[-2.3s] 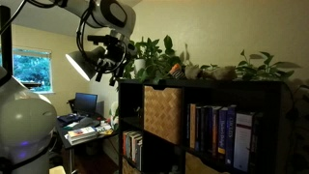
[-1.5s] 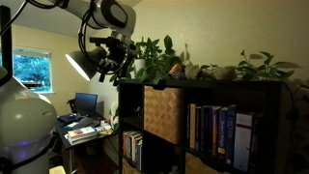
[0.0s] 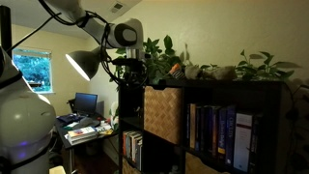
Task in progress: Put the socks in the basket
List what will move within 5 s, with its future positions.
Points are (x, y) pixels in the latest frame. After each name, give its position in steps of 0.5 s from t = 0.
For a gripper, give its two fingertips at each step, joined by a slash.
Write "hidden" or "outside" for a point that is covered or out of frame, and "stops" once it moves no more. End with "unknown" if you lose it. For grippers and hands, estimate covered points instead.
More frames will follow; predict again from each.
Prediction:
gripper: (143, 92)/(131, 90) (156, 90)/(144, 92) (159, 86)/(146, 89) (159, 87)/(147, 91) (160, 91)/(147, 95) (160, 91)/(147, 96) (156, 92)/(143, 95) (155, 90)/(141, 93) (158, 83)/(145, 86) (169, 69)/(156, 74) (176, 65)/(163, 70)

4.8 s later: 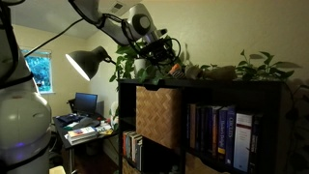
striped sock with orange cuff: (177, 72) (177, 72) (177, 72) (178, 72) (176, 69) (172, 63) (161, 68) (157, 75) (156, 80) (155, 83) hidden
gripper: (174, 64)/(161, 70) (178, 69)/(166, 74) (182, 70)/(170, 76) (181, 72)/(174, 75) (177, 68)/(174, 70) (172, 61)/(169, 63) (163, 67)/(160, 68) (159, 75)/(156, 76) (159, 82)/(156, 82) (161, 82)/(153, 83) (163, 80)/(150, 82)

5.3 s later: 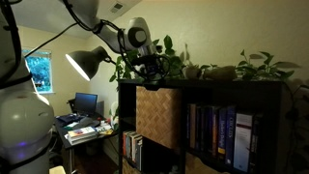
small rolled beige sock: (192, 72) (192, 72) (192, 72) (192, 72) (192, 72) (192, 72) (192, 72) (190, 72) (185, 69) (173, 69) (161, 75)
gripper: (163, 80)/(150, 82) (166, 76)/(154, 78) (177, 66)/(165, 70) (185, 67)/(173, 72) (193, 66)/(180, 73) (198, 62)/(185, 70) (197, 69)/(185, 76) (196, 73)/(187, 77) (189, 68)/(184, 71) (177, 70)/(172, 73) (166, 76)/(162, 78)

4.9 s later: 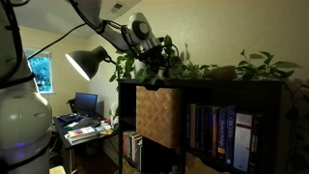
small rolled beige sock: (163, 73) (157, 81) hidden hidden (154, 89) (154, 86) (155, 84) hidden hidden hidden hidden
gripper: (168, 75)/(164, 77) (161, 80)/(156, 82) (157, 88)/(153, 89) (157, 90)/(151, 92) (162, 85)/(150, 90) (163, 80)/(150, 84) (160, 79)/(153, 81) (156, 82)/(153, 83) (153, 89)/(150, 89) (149, 89)/(146, 89) (152, 86)/(144, 87)

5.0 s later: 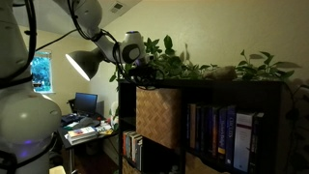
gripper: (152, 86)/(144, 87) (161, 80)/(149, 83) (170, 72)/(158, 75) (180, 68)/(167, 73) (180, 69)/(167, 73) (191, 66)/(176, 71) (205, 65)/(190, 70) (213, 66)/(198, 73) (215, 69)/(201, 76) (216, 69)/(204, 76) (215, 72)/(210, 75)

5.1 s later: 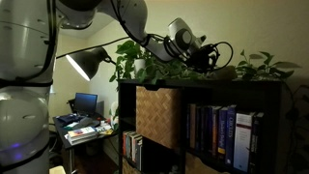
large brown wool sock: (222, 73) (222, 73) (214, 70) (195, 68) (182, 69) (170, 73) (161, 80) (155, 86) (153, 88) (152, 89) (151, 90)
gripper: (214, 73)/(210, 75) (214, 74)/(213, 74) (207, 63)/(206, 64) (192, 58)/(191, 59) (176, 62)/(175, 62) (165, 70)/(164, 70) (157, 80)/(156, 80) (156, 84)/(155, 84) (160, 83)/(152, 84) (167, 74)/(154, 76) (168, 77)/(159, 78)

